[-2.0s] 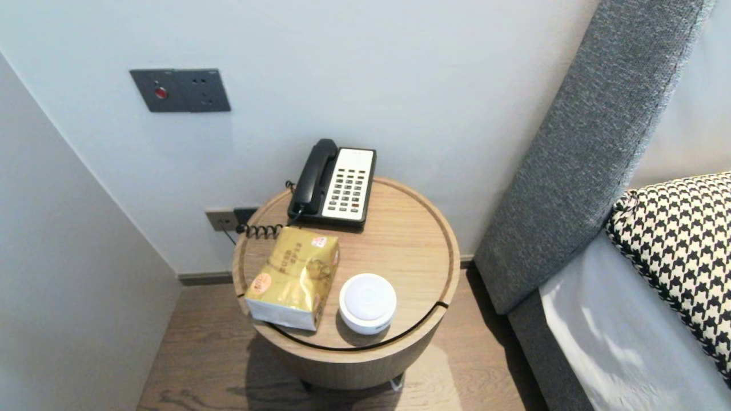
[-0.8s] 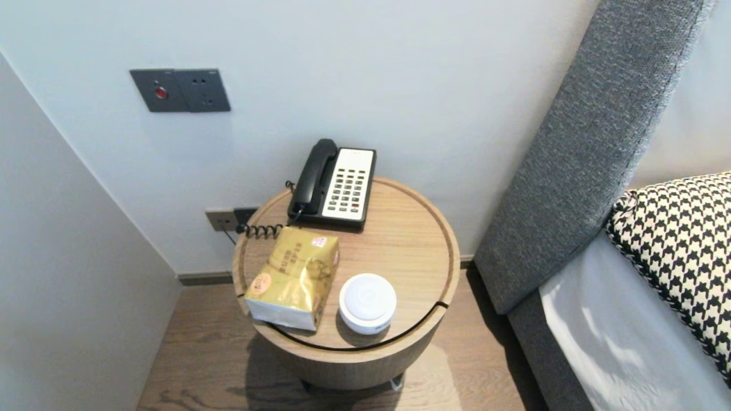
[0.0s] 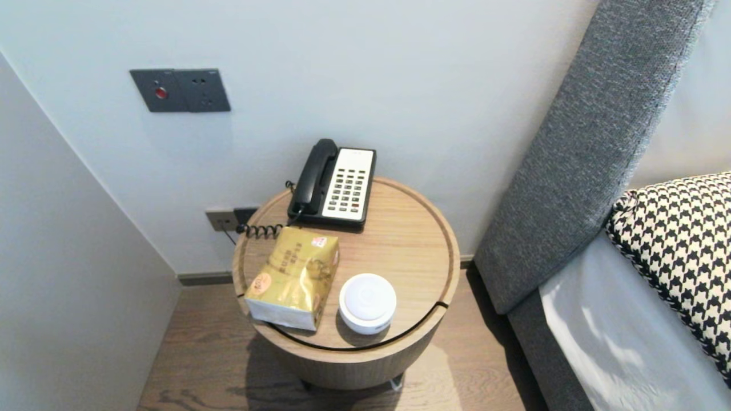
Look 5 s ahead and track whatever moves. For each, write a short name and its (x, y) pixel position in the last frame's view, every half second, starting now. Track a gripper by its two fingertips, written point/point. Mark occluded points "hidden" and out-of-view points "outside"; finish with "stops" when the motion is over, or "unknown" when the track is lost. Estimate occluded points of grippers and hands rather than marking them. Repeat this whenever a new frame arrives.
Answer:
wooden nightstand drawer: (345, 338) (345, 338) (345, 338) (345, 338) (345, 338) (345, 338) (344, 346) (342, 361) (340, 373) (339, 381) (337, 388)
robot's left gripper: outside outside outside (144, 329)/(146, 328) (227, 298)/(228, 298) (247, 299)/(248, 299) (252, 302)/(253, 302) (246, 322)/(247, 321) (237, 344)/(238, 344) (239, 364)/(240, 364) (234, 386)/(235, 386)

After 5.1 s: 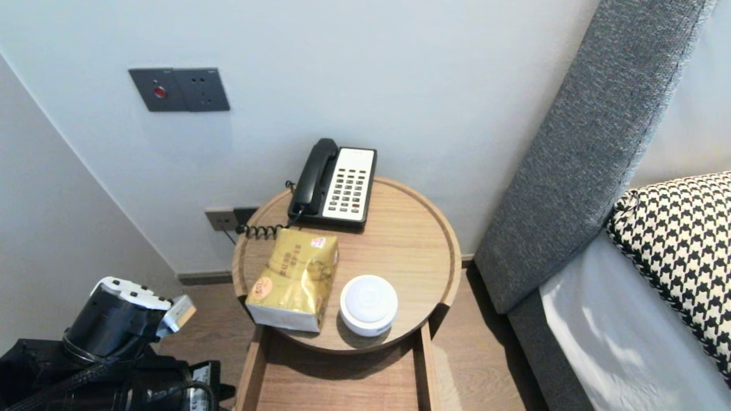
gold tissue pack: (292, 280) (292, 280) (292, 280) (292, 280) (292, 280) (292, 280) (292, 280) (292, 280) (292, 280) (292, 281) (265, 317)
robot's left gripper: (234, 394)/(235, 394) outside outside (228, 383)/(229, 383) (223, 311)/(224, 311) (217, 263)/(255, 262) (254, 248)/(310, 259) (266, 249)/(325, 264) (274, 264)/(333, 279) (282, 278)/(326, 290) (270, 270)/(309, 281)

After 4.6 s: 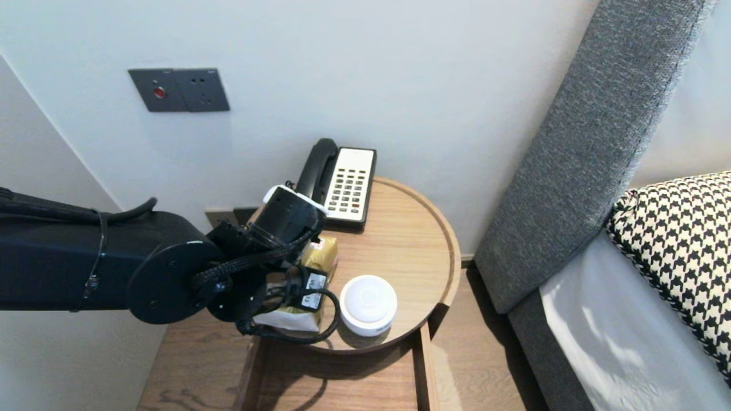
gold tissue pack: (292, 281) (258, 327) (224, 372) (240, 409) (273, 409) (292, 402) (304, 395) (306, 398) (307, 400) stops
robot's left gripper: (282, 277)/(324, 289) (263, 270)/(303, 281) (206, 354)/(251, 371) outside outside outside outside outside outside outside outside

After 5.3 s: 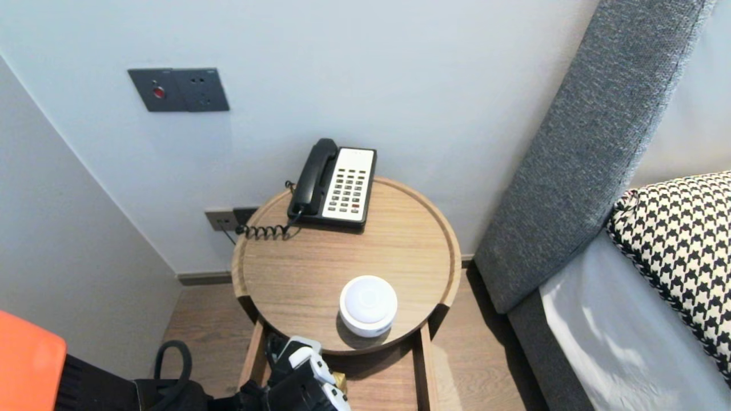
gold tissue pack: (307, 404) (316, 400) (321, 396) (317, 396) (313, 395) stops
robot's left gripper: outside outside outside (292, 406)/outside (281, 403)/outside (267, 394)/outside (262, 399)/outside (286, 374)/(287, 374) (312, 303)/(344, 309) (333, 285)/(391, 294) (342, 284)/(405, 296)

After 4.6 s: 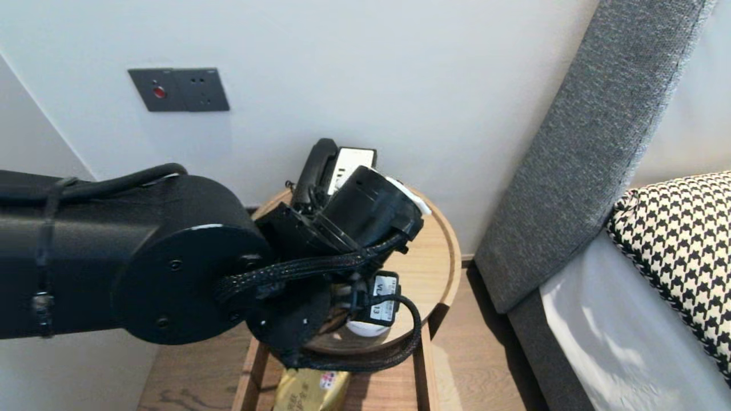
robot's left gripper: (334, 284)/(394, 294) (342, 284)/(406, 296) (348, 293)/(405, 305) (349, 291)/(402, 302) (343, 336)/(403, 362) (335, 397)/outside outside (340, 409)/outside outside outside (347, 406)/outside

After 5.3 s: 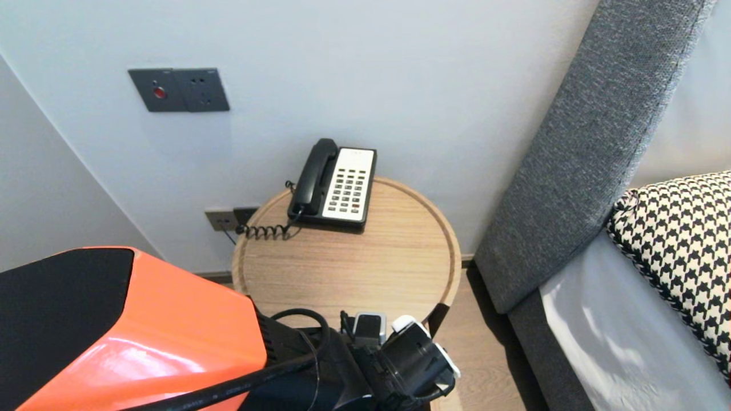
gold tissue pack: hidden hidden hidden hidden hidden (304, 386) (304, 386) (304, 386) (304, 386) (304, 384) (299, 370)
round white jar: hidden hidden hidden hidden (368, 410) (368, 410) (368, 410) (368, 410) (368, 410) (368, 409) (368, 380)
wooden nightstand drawer: (337, 396) (337, 396) (337, 396) (337, 396) (337, 396) (337, 396) (337, 396) (337, 396) (337, 396) (337, 393) (339, 376)
robot's left gripper: (351, 399)/(403, 405) (345, 401)/(405, 409) (343, 401)/(409, 410) (345, 384)/(417, 396) (342, 366)/(391, 372) (274, 398)/(275, 398) outside outside outside outside outside

